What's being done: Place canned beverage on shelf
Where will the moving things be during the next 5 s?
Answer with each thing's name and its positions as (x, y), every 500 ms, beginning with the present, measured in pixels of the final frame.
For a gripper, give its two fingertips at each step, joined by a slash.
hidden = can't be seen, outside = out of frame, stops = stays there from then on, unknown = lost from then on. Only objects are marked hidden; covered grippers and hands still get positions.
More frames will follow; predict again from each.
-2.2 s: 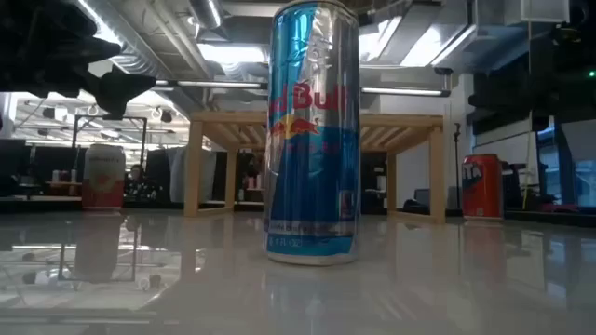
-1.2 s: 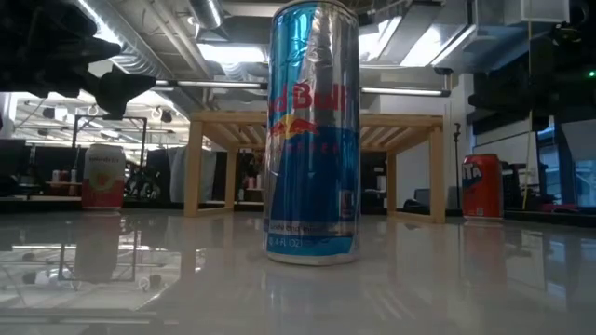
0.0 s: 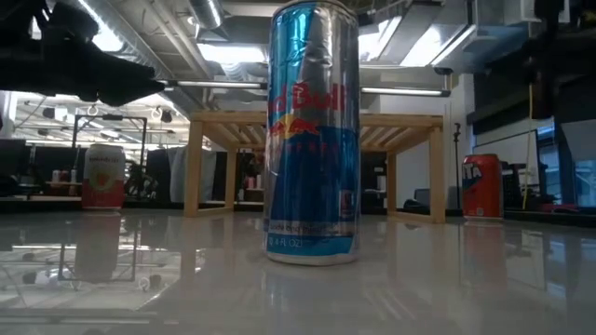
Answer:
orange Fanta can: (482, 188) (482, 188) (482, 188) (482, 188) (482, 188) (482, 188) (482, 188) (482, 188) (482, 188) (483, 187) (467, 160)
robot's left gripper: (164, 86)/(154, 74) (163, 62)/(153, 41) (163, 64)/(153, 41) (163, 67)/(156, 45) stops
robot's right gripper: (483, 64)/(483, 64) (503, 18)/(503, 18) outside (416, 8)/(416, 8) (452, 67)/(452, 67) (465, 83)/(468, 84) (473, 112)/(500, 111) (476, 114)/(509, 111) (465, 144)/(497, 141) (464, 171)/(495, 165) (467, 174)/(489, 169)

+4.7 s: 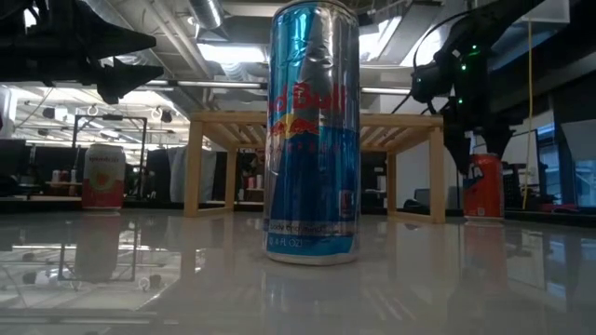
orange Fanta can: (483, 187) (456, 142) (428, 96) (400, 51) (386, 69) (377, 79) (374, 73) (407, 76) (409, 84) (405, 87) (404, 88)
robot's right gripper: (462, 175)/(491, 169) (470, 170)/(492, 166) (449, 96)/(468, 97) (400, 33)/(413, 43) (372, 59)/(385, 64) (373, 62)/(384, 66) (365, 51)/(371, 58) (405, 54)/(407, 62) (407, 66)/(407, 70) (399, 74)/(397, 77) (395, 75)/(394, 77)

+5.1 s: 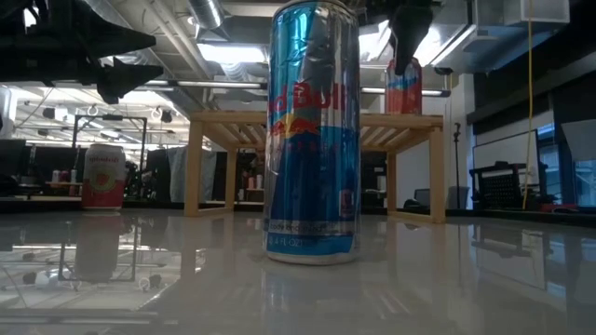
robot's left gripper: (163, 69)/(156, 42) (163, 66)/(155, 38) (153, 18)/outside outside outside outside outside outside (185, 16)/outside (177, 39)/outside (179, 39)/outside
robot's right gripper: (396, 75)/(394, 77) (387, 44)/(389, 50) outside/(387, 3) outside outside outside outside outside (289, 27)/(308, 58) (278, 97)/(301, 111) (286, 80)/(307, 94)

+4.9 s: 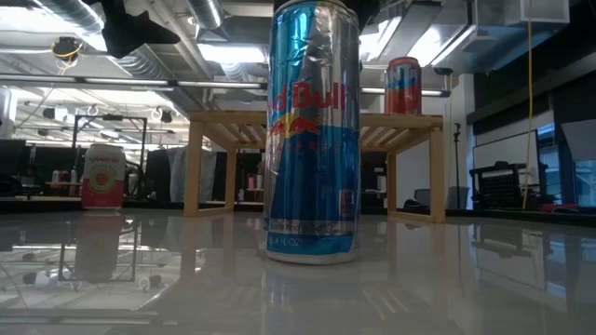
robot's left gripper: (178, 39)/outside (181, 40)/outside (183, 40)/outside (185, 6)/outside (127, 11)/outside (110, 48)/(135, 40) (109, 74)/(135, 76) (88, 86)/(114, 91) (87, 88)/(104, 70) (61, 56)/(59, 14) outside
robot's right gripper: (281, 97)/(304, 109) outside/(368, 18) outside outside/(457, 3) outside/(451, 8) outside/(445, 7) outside/(446, 7) outside/(447, 7) outside/(444, 6) outside/(442, 6) outside

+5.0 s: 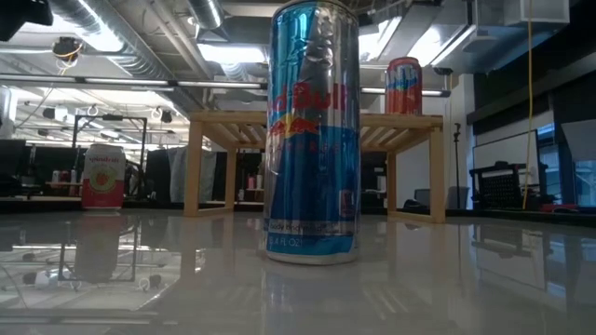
blue and silver Red Bull can: hidden hidden hidden hidden hidden (6, 28) hidden (225, 17) (166, 63) (108, 131) (107, 149)
robot's left gripper: outside outside outside outside outside outside outside outside (172, 7)/outside (106, 113)/(90, 99) (116, 119)/(97, 103)
robot's right gripper: outside outside outside outside outside outside outside outside outside/(434, 12) outside/(422, 32) outside/(423, 32)

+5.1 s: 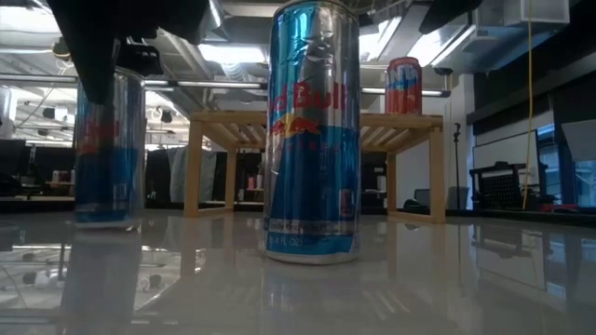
robot's left gripper: (118, 119)/(100, 103) (111, 116)/(85, 92) outside outside outside outside outside outside outside outside outside

